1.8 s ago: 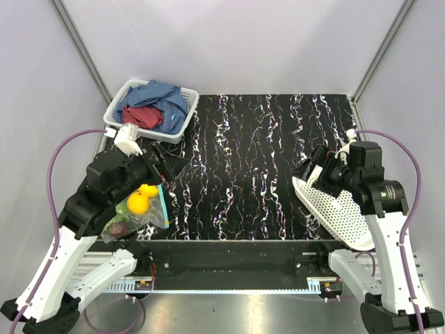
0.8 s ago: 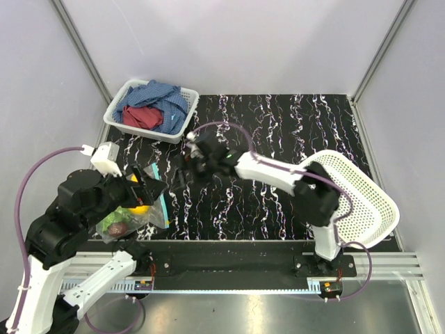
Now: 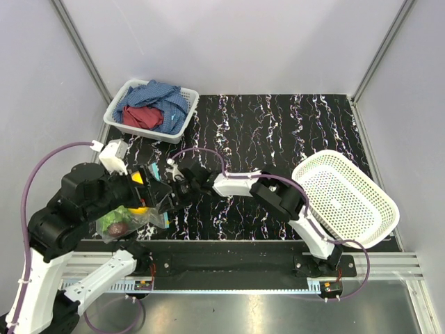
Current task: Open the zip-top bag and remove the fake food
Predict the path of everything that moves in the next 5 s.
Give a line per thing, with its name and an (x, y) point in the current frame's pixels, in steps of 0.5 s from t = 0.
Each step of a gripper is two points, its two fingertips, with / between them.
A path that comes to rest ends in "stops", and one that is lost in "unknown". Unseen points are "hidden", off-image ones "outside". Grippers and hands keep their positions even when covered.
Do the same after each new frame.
clear zip-top bag with blue seal: (135, 206) (137, 205) (153, 192) (164, 183) (170, 180) (175, 187) (177, 190) (179, 188) (182, 188) stops
yellow-orange fake mango: (144, 189) (147, 186) (157, 173) (168, 163) (170, 162) (173, 170) stops
round yellow fake pepper: (138, 203) (143, 205) (159, 195) (168, 185) (173, 183) (177, 187) (179, 188) (181, 189) (184, 192) stops
pale green fake cabbage: (116, 215) (117, 213) (136, 203) (151, 194) (159, 194) (166, 196) (168, 197) (174, 198) (179, 202) (182, 204) (182, 206)
dark red fake fruit: (118, 229) (120, 230) (145, 221) (162, 214) (175, 210) (181, 212) (184, 214) (191, 215) (197, 215) (200, 216) (201, 217)
robot's left gripper: (149, 186)/(171, 186) (151, 184)/(174, 185) (158, 172)/(182, 173) (151, 173)/(170, 160) (165, 168)/(179, 151) (172, 169)/(185, 153) (180, 162)/(180, 162) (173, 164)/(173, 164) (173, 171)/(173, 171) stops
robot's right gripper: (160, 213)/(170, 211) (167, 215)/(167, 215) (186, 191)/(186, 191) (187, 181)/(187, 181) (187, 176)/(187, 176) (183, 180)/(183, 180) (186, 182)/(186, 182) (196, 203)/(210, 184) (194, 204)/(202, 195) (189, 201)/(196, 193) (193, 203)/(196, 200)

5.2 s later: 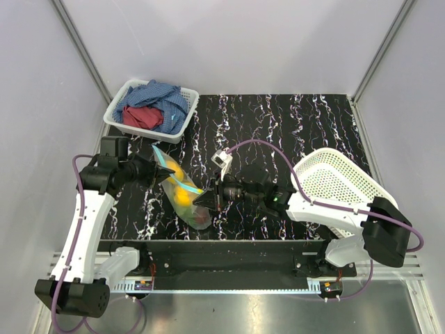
clear zip-top bag with blue seal: (184, 189) (186, 193) (194, 204) (195, 208) (194, 209) (195, 208) (198, 206) (206, 200) (212, 195) (210, 194) (207, 196)
yellow-orange fake mango: (174, 173) (173, 179) (183, 197) (176, 197) (175, 197) (175, 196) (178, 195) (191, 198) (201, 201) (202, 204) (198, 206)
round yellow fake pepper: (185, 195) (184, 197) (192, 204) (195, 209) (195, 210) (196, 209) (199, 208) (210, 198) (219, 191) stops
pale green fake cabbage: (182, 206) (186, 210) (196, 215) (199, 219) (200, 220) (201, 219) (203, 218) (205, 215) stops
dark red fake fruit: (201, 217) (204, 218) (215, 221) (217, 224) (218, 225) (219, 224) (222, 222) hidden hidden hidden hidden
robot's left gripper: (173, 171)/(173, 171) (165, 177)/(173, 166) (191, 178)/(200, 184) (208, 187)/(212, 193) (212, 192)/(214, 197) (214, 195)/(214, 196) (210, 192)/(210, 192) (195, 189)/(195, 189) (185, 201)/(185, 201) (180, 195)/(195, 199) (194, 178)/(207, 180)
robot's right gripper: (194, 201)/(194, 200) (196, 203)/(196, 203) (206, 205)/(206, 205) (210, 211)/(210, 211) (210, 210)/(210, 210) (210, 209)/(210, 209) (214, 202)/(214, 202) (238, 179)/(238, 179) (239, 163)/(239, 163) (230, 161)/(230, 161) (227, 165)/(227, 165)

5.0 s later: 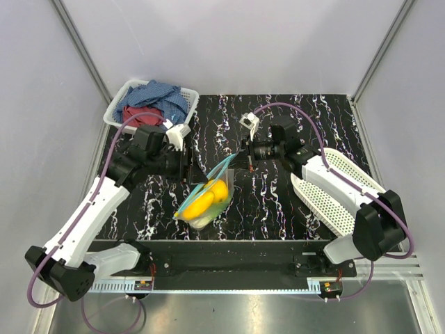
clear zip-top bag with blue seal: (207, 196) (208, 197) (209, 198) (210, 199) (210, 201) (212, 202) (212, 209) (207, 203) (208, 197) stops
yellow-orange fake mango: (197, 206) (198, 206) (200, 206) (202, 207) (204, 208) (211, 212) (209, 220) (204, 214) (203, 206) stops
round yellow fake pepper: (217, 191) (218, 191) (219, 192) (220, 192) (222, 195) (224, 199) (223, 202) (223, 193) (225, 186) stops
pale green fake cabbage: (207, 213) (207, 213) (208, 213) (208, 214) (207, 214) (206, 212) (202, 208) (199, 200) (200, 193) (201, 191) (203, 186)
robot's left gripper: (195, 178)/(207, 180) (204, 182)/(204, 182) (208, 183)/(208, 183) (208, 180)/(208, 180) (208, 181)/(208, 181) (208, 179)/(208, 179) (209, 184)/(209, 184) (211, 182)/(211, 182) (208, 183)/(208, 183) (209, 185)/(209, 185) (205, 191)/(205, 191)
robot's right gripper: (227, 165)/(227, 165) (228, 166)/(232, 164) (241, 167)/(258, 168) (216, 179)/(225, 174) (212, 191)/(220, 185) (211, 206)/(221, 197) (211, 229)/(220, 213) (199, 219)/(212, 200) (203, 203)/(206, 200) (204, 206)/(209, 199) (199, 215)/(209, 200)

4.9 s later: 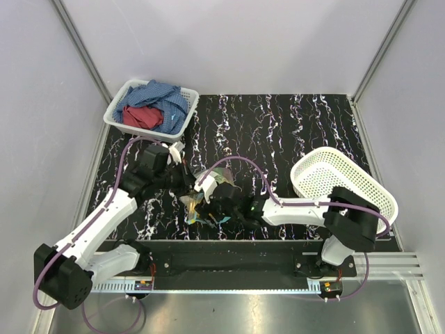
clear zip-top bag with blue seal: (208, 197) (208, 195) (209, 195) (209, 194) (210, 195) (215, 198) (220, 200) (225, 200) (228, 199) stops
yellow-orange fake mango: (204, 209) (202, 207) (206, 207) (219, 198) (264, 177) (315, 175) (322, 181) (314, 181) hidden hidden hidden
round yellow fake pepper: (223, 188) (223, 186) (225, 189) (222, 193) (222, 197) (227, 203) (231, 206) (236, 206) (240, 205) (242, 204) (243, 203)
pale green fake cabbage: (203, 187) (202, 184) (201, 185) (200, 188) (200, 190) (205, 193) (209, 196) (213, 198) (215, 199) stops
dark red fake fruit: hidden hidden hidden hidden (227, 186) (230, 188) (233, 190) (236, 189) hidden hidden hidden
dark green fake avocado: hidden hidden hidden hidden (208, 204) (212, 209) (217, 212) (222, 213) (226, 212) (228, 211) (230, 210)
robot's left gripper: (206, 190)/(206, 190) (205, 196)/(205, 196) (209, 191)/(209, 191) (211, 176)/(211, 176) (211, 174)/(211, 174) (215, 173)/(215, 173) (216, 176)/(216, 176) (219, 175)/(219, 175) (222, 174)/(222, 174) (225, 175)/(225, 175) (229, 174)/(229, 174)
robot's right gripper: (201, 216)/(211, 202) (197, 214)/(210, 198) (207, 209)/(215, 198) (222, 207)/(231, 196) (252, 167)/(267, 168) (326, 170)/(338, 182) (322, 174)/(331, 185) (311, 175)/(319, 186) (309, 173)/(328, 190) (258, 186)/(273, 190) (232, 196)/(243, 198)

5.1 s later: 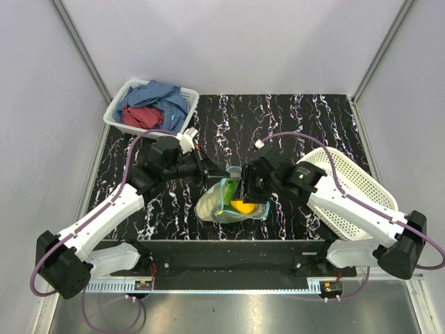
clear zip-top bag with blue seal: (230, 198) (232, 199) (231, 199) (230, 201) (231, 203) (231, 206) stops
round yellow fake pepper: (243, 203) (244, 197) (240, 193) (238, 193) (239, 195) (238, 198) (239, 198) (244, 193) (267, 181) (305, 178) (339, 185)
pale green fake cabbage: (216, 200) (218, 204) (216, 206) (215, 209) (216, 212) (215, 214) stops
dark green fake avocado: (230, 210) (235, 211) (236, 210) (236, 211) (237, 213) (237, 216) (238, 218) (238, 218) (239, 216) (240, 214) (243, 211)
robot's left gripper: (230, 174)/(230, 174) (235, 176)/(235, 176) (241, 177)/(241, 177) (242, 178)/(242, 178) (240, 179)/(240, 179) (242, 181)/(242, 181) (246, 185)/(246, 185) (244, 187)/(244, 187) (237, 183)/(237, 183) (235, 185)/(235, 185) (236, 189)/(236, 189)
robot's right gripper: (233, 198)/(243, 200) (234, 197)/(253, 204) (238, 189)/(257, 199) (235, 185)/(248, 192) (243, 184)/(243, 184) (230, 191)/(247, 195) (229, 198)/(246, 202) (234, 193)/(251, 197) (247, 186)/(265, 189) (301, 166)/(322, 175) (333, 181)/(351, 192)

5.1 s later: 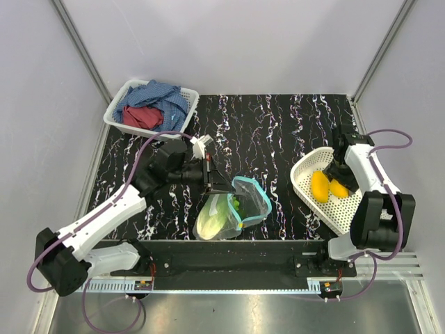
clear zip-top bag with blue seal: (232, 209) (234, 209) (235, 207) (236, 207) (237, 210) (239, 215) (237, 219) (233, 220) stops
round yellow fake pepper: (340, 186) (341, 193) stops
dark green fake avocado: (244, 211) (250, 209) (251, 207) (252, 207) (252, 210) (253, 215) (252, 219) (252, 219) (263, 211) (292, 195) (319, 182)
robot's left gripper: (235, 190)/(235, 190) (235, 186)/(235, 186) (236, 184)/(236, 184) (238, 183)/(238, 183) (242, 179)/(242, 179) (254, 190)/(254, 190) (254, 195)/(254, 195) (252, 199)/(252, 199) (249, 198)/(249, 198) (244, 197)/(244, 197) (241, 197)/(241, 197)
robot's right gripper: (334, 183)/(351, 194) (335, 189)/(350, 200) (335, 175)/(356, 189) (265, 174)/(285, 183) (247, 198)/(255, 204) (246, 214)/(256, 221) (237, 224)/(252, 234) (237, 225)/(247, 232) (249, 209)/(260, 216) (291, 185)/(303, 194) (318, 174)/(330, 181)

